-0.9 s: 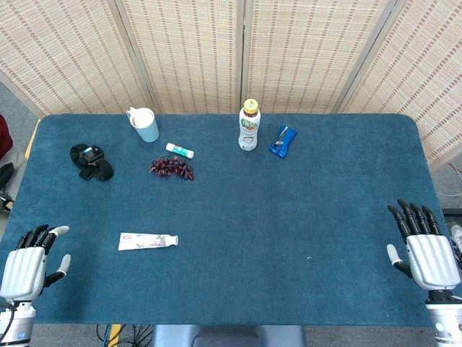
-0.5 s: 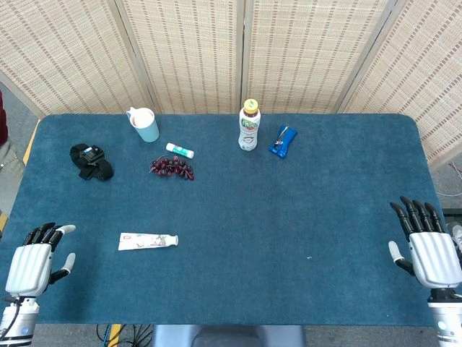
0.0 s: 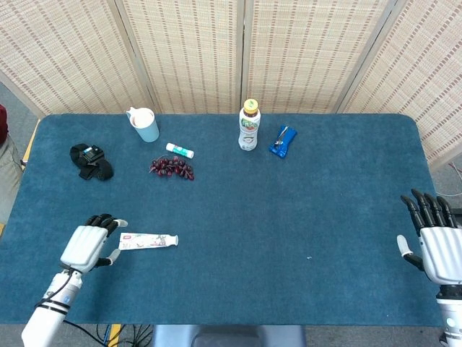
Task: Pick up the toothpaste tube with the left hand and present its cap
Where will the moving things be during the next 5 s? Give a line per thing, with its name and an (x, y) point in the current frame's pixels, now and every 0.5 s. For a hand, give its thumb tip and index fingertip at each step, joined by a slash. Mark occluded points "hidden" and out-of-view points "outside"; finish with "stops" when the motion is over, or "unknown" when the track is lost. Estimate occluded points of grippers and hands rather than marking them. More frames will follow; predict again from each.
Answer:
white toothpaste tube: (147, 241) (147, 241) (147, 241) (148, 243) (148, 245) (147, 245) (147, 243) (148, 231) (161, 222) (173, 217) (177, 217)
left robot hand: (118, 251)/(126, 223) (146, 254)/(155, 225) (148, 253)/(157, 228) (150, 255)/(158, 231) (152, 257)/(159, 234) (151, 253)/(157, 233) (152, 248)/(154, 230) (151, 236)/(153, 216) (163, 227)/(166, 206) (177, 221)/(180, 199) (183, 220)/(185, 198)
right robot hand: (400, 236)/(402, 196) (403, 239)/(405, 198) (405, 241)/(408, 200) (406, 243)/(410, 203) (406, 245)/(410, 204) (406, 247)/(410, 205) (400, 246)/(402, 205) (357, 242)/(348, 203) (300, 241)/(281, 209) (252, 241)/(227, 215) (233, 240)/(207, 217)

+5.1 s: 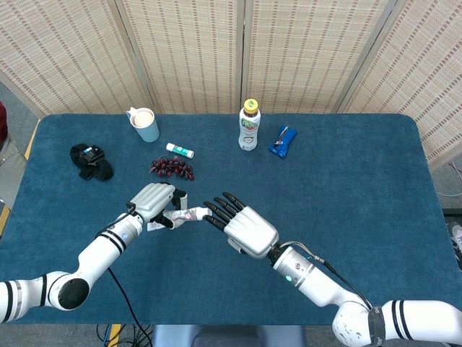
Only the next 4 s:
white toothpaste tube: (178, 217) (176, 218) (174, 218) (173, 219) (173, 220) (173, 222) (173, 225) (175, 229) (177, 219)
left robot hand: (183, 220)/(186, 198) (183, 220)/(186, 199) (181, 220)/(183, 198) (180, 220)/(182, 200) (181, 222)/(182, 200) (182, 225)/(185, 203) (181, 227)/(183, 205) (181, 231)/(186, 213) (164, 218)/(176, 200)
right robot hand: (230, 239)/(204, 217) (231, 237)/(206, 214) (232, 234)/(209, 212) (235, 231)/(212, 207) (235, 229)/(214, 205) (239, 225)/(218, 201) (258, 216)/(238, 190) (308, 209)/(291, 177) (334, 208)/(320, 175)

